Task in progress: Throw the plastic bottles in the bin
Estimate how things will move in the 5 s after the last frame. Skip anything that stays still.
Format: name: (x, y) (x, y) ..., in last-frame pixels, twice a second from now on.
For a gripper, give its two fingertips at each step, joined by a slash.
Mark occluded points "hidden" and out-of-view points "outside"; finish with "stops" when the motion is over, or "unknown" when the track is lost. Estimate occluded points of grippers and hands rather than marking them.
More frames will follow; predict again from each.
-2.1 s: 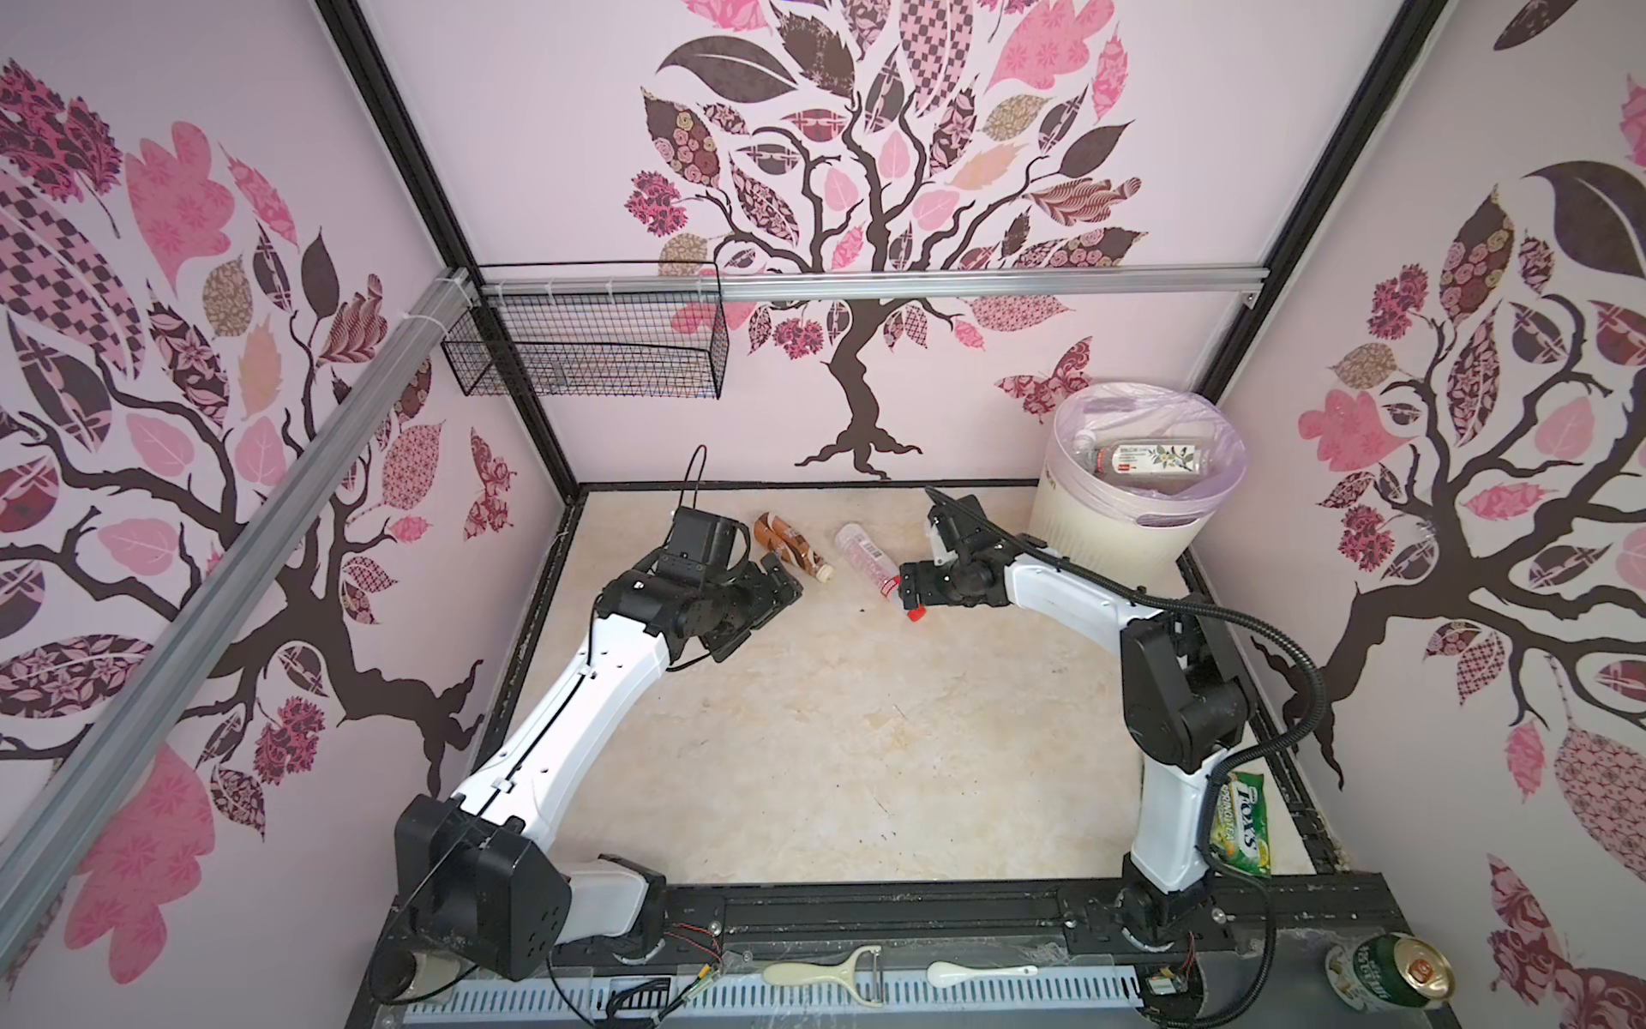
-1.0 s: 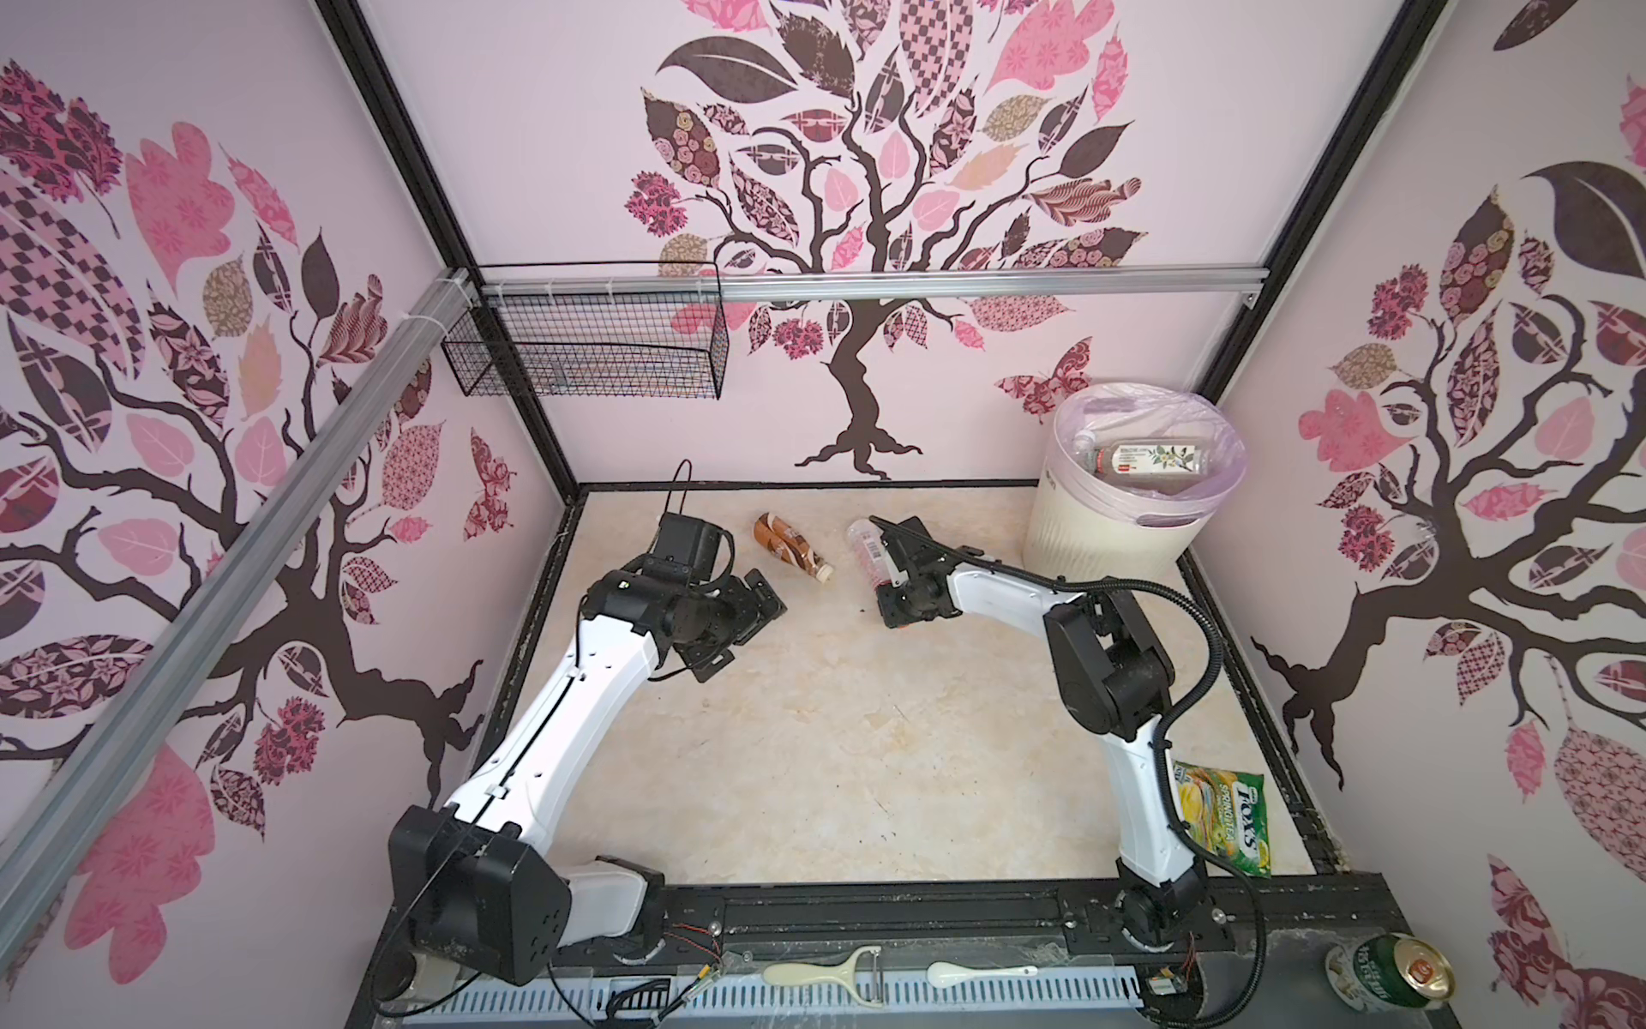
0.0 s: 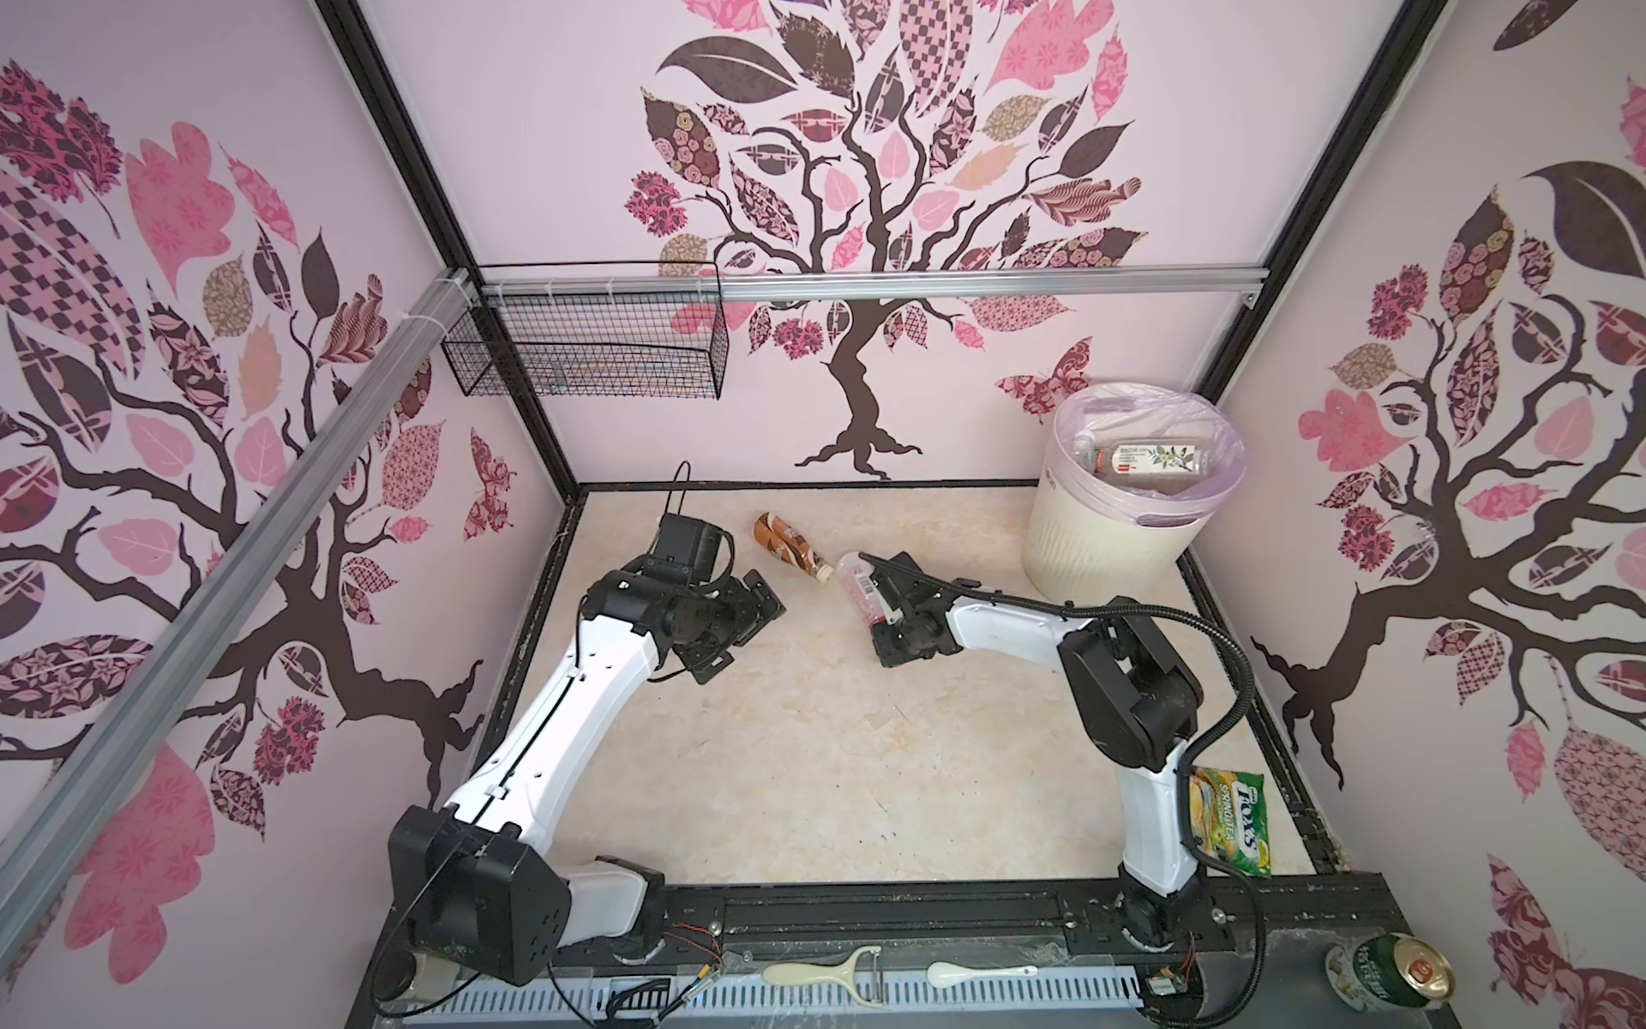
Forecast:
clear bottle with red cap: (872, 599) (874, 636) (877, 645) (877, 652) (874, 653) (872, 656) (870, 654) (875, 639) (904, 613) (919, 612) (924, 612)
robot's left gripper: (732, 656)/(783, 610) (732, 670)/(781, 622) (739, 674)/(786, 627) (809, 674)/(863, 639) (864, 675)/(918, 654) (855, 688)/(894, 679) (856, 691)/(886, 687) (866, 690)/(886, 688) (901, 664)/(920, 662) (919, 668)/(937, 665) (923, 667)/(941, 663)
robot's right gripper: (881, 652)/(898, 647) (877, 700)/(902, 692) (876, 672)/(923, 658) (948, 614)/(1011, 612) (1002, 604)/(1069, 614) (1012, 604)/(1080, 618) (1006, 610)/(1071, 625) (997, 609)/(1060, 628) (964, 559)/(1014, 589) (927, 538)/(965, 569) (909, 544)/(941, 570)

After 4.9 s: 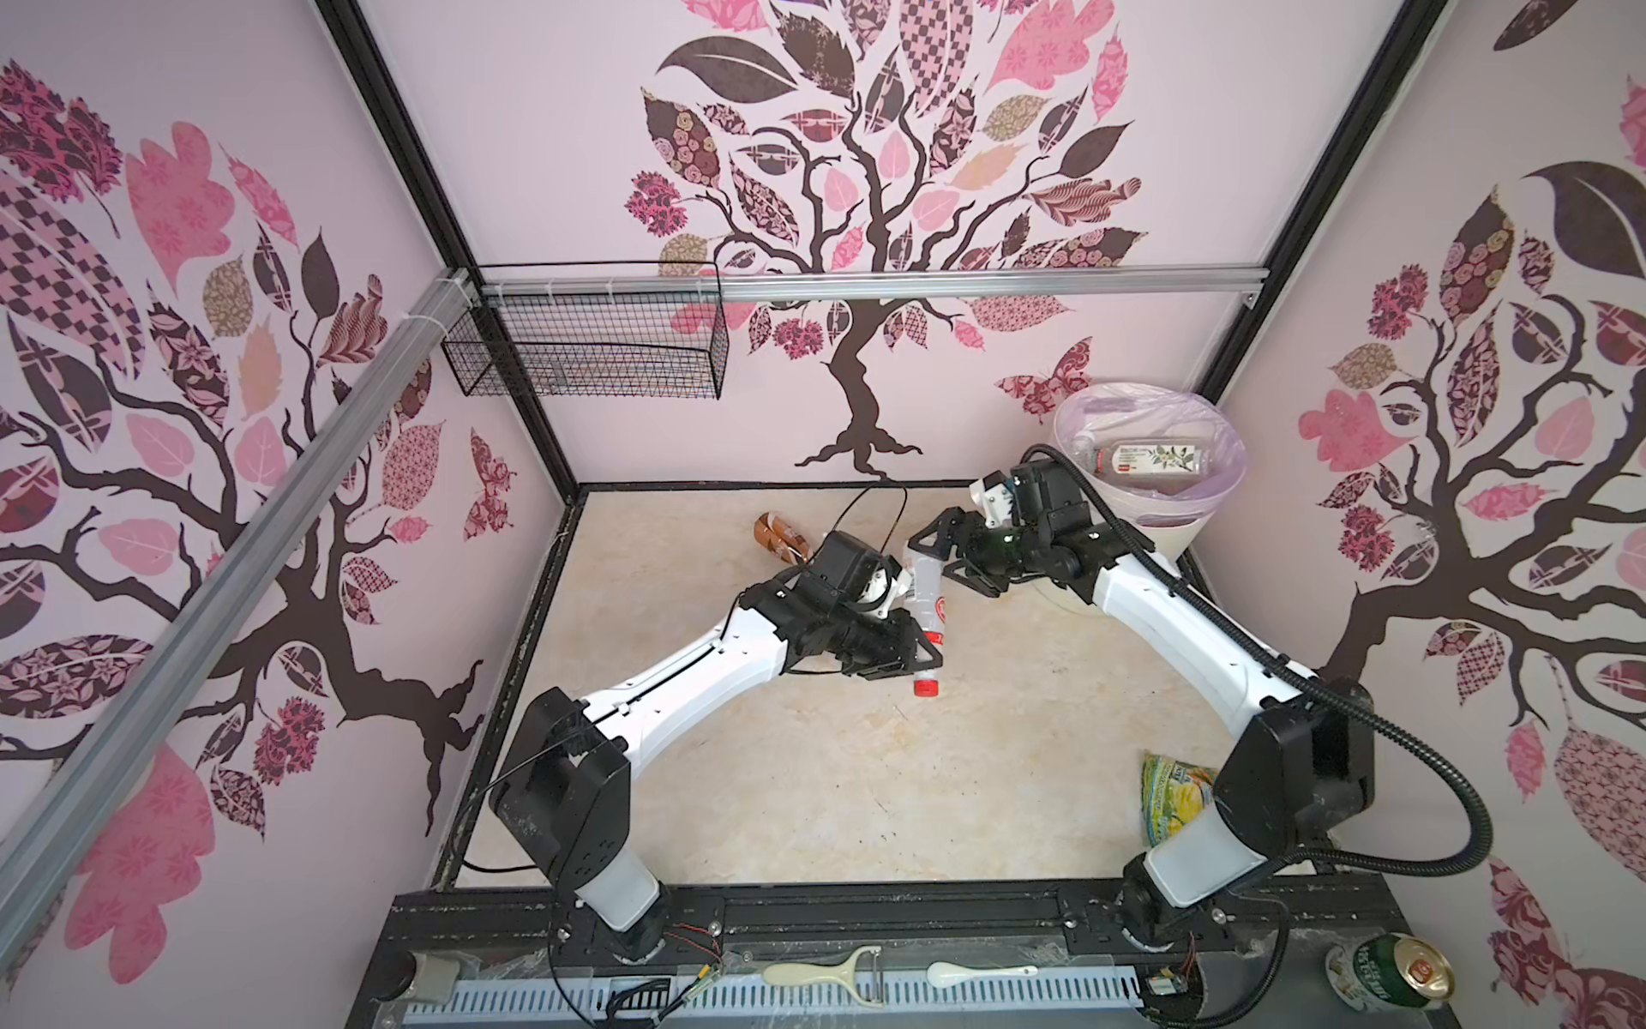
clear bottle with red cap: (923, 612) (926, 610) (929, 610) (939, 593) (1000, 490) (1131, 378) (1166, 393) (1128, 444) hidden hidden (1139, 460)
robot's left gripper: (922, 668)/(940, 664) (925, 667)/(943, 662) (924, 665)/(946, 658) (899, 643)/(937, 627) (893, 564)/(943, 540) (900, 478)/(949, 442) (881, 481)/(928, 442) (872, 484)/(916, 441) (868, 497)/(913, 453) (773, 553)/(816, 505) (771, 572)/(811, 533)
robot's right gripper: (911, 543)/(944, 570) (909, 551)/(932, 571) (913, 554)/(931, 570) (918, 543)/(937, 557) (985, 432)/(1006, 447) (1169, 288)/(1192, 311) (1293, 239)/(1308, 270) (1172, 358)/(1211, 410) (1170, 316)/(1214, 369) (937, 454)/(991, 481) (916, 486)/(971, 506)

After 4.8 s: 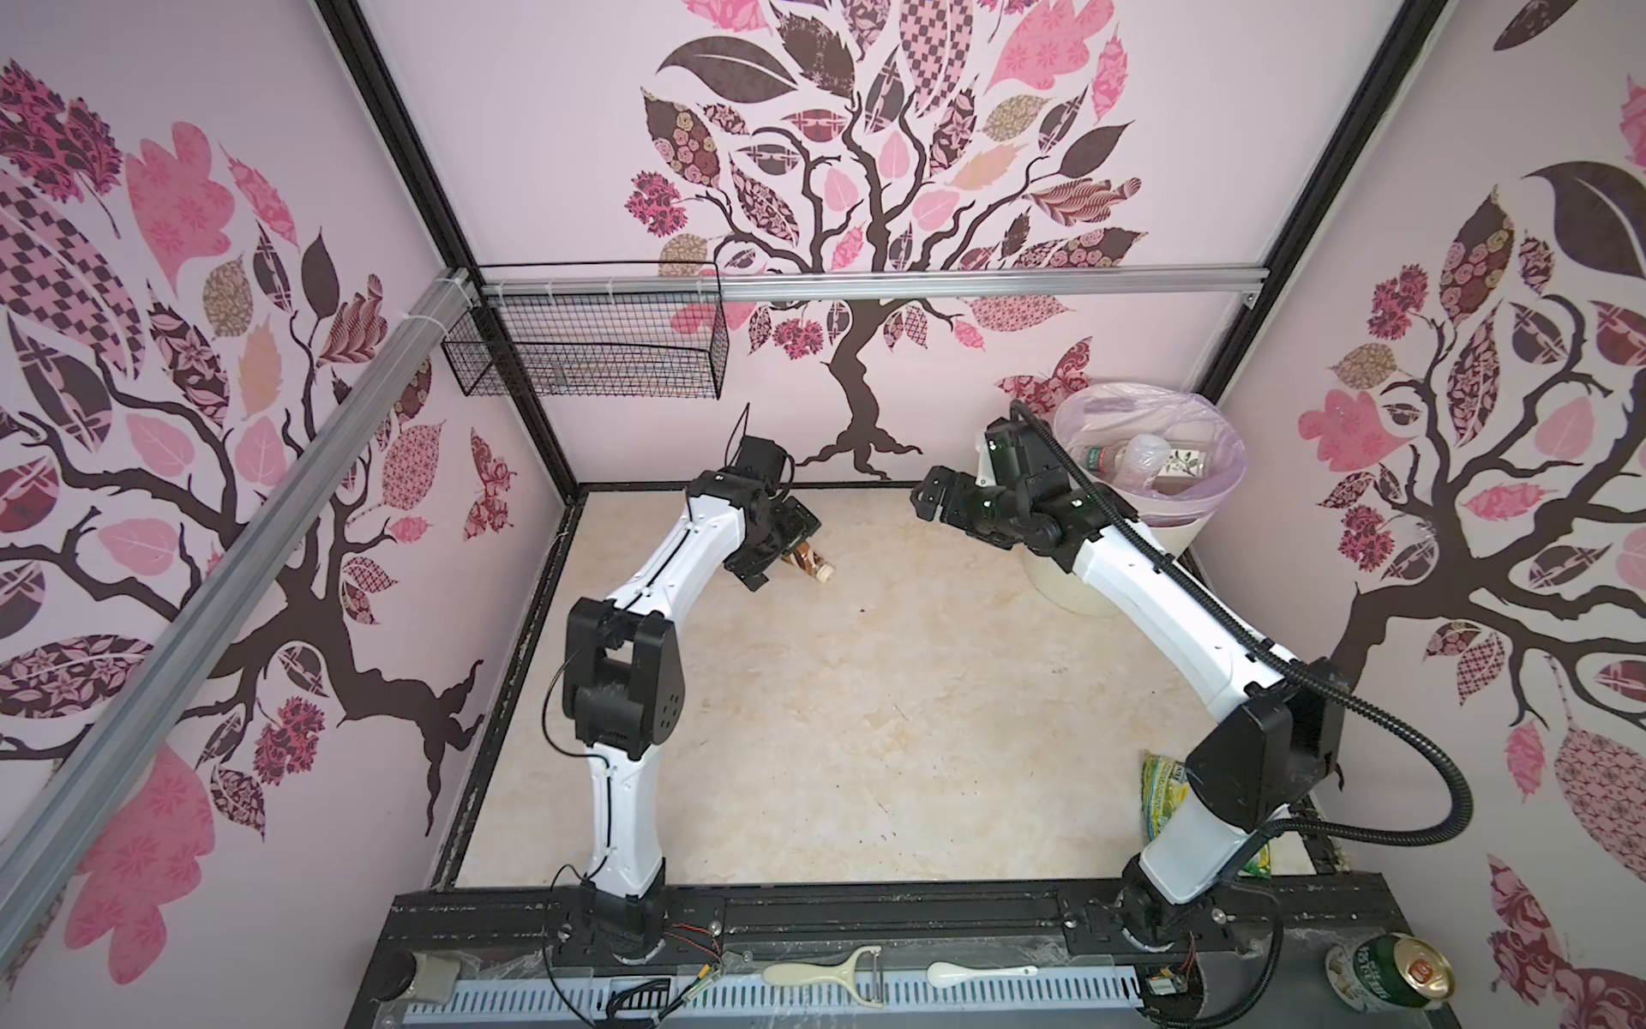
brown bottle with cream cap: (790, 545) (790, 545) (790, 545) (790, 545) hidden hidden (818, 558) (848, 568) (866, 569) stops
robot's left gripper: (765, 574)/(807, 532) (775, 581)/(814, 545) (785, 568)/(819, 537) (805, 579)/(835, 556) (807, 573)/(823, 562) (809, 583)/(825, 572) (834, 587)/(853, 578) (854, 610)/(871, 602) (876, 625)/(892, 618) stops
robot's right gripper: (914, 494)/(968, 515) (917, 488)/(973, 508) (917, 507)/(973, 526) (929, 510)/(988, 525) (939, 513)/(999, 529) (951, 518)/(1010, 536) (960, 522)/(1017, 544) (926, 521)/(975, 547) (883, 516)/(923, 545) (867, 533)/(901, 561) (856, 544)/(886, 570)

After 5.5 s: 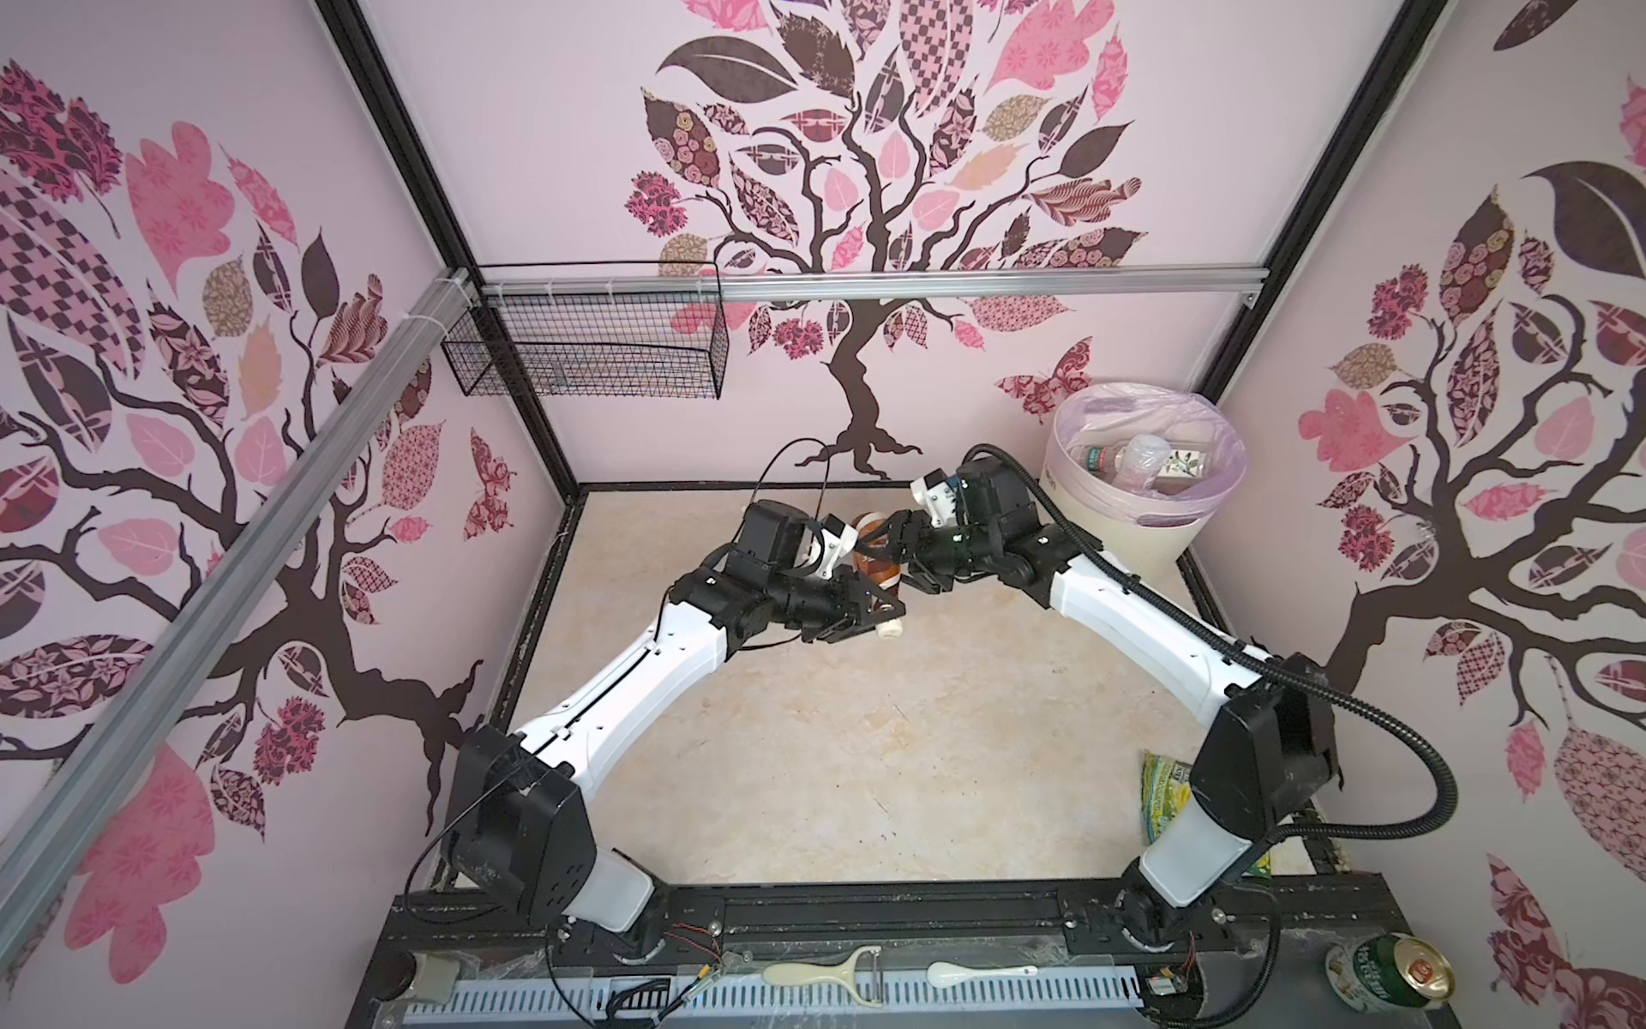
brown bottle with cream cap: (877, 569) (900, 540) (1080, 386) (1189, 332) (1118, 456) stops
robot's left gripper: (887, 621)/(903, 612) (874, 616)/(910, 597) (877, 506)/(923, 481) (880, 494)/(926, 462) (882, 498)/(928, 466) (856, 501)/(905, 471) (726, 530)/(792, 517) (601, 642)/(673, 632) (605, 653)/(669, 635) (611, 632)/(672, 616) (620, 621)/(681, 608)
robot's right gripper: (855, 548)/(879, 569) (884, 517)/(909, 535) (1066, 356)/(1096, 379) (1173, 283)/(1208, 313) (1103, 365)/(1152, 405) (1119, 324)/(1170, 368) (932, 449)/(991, 467) (969, 597)/(1031, 598) (1035, 611)/(1100, 613) (1051, 603)/(1114, 612) (1062, 619)/(1125, 630)

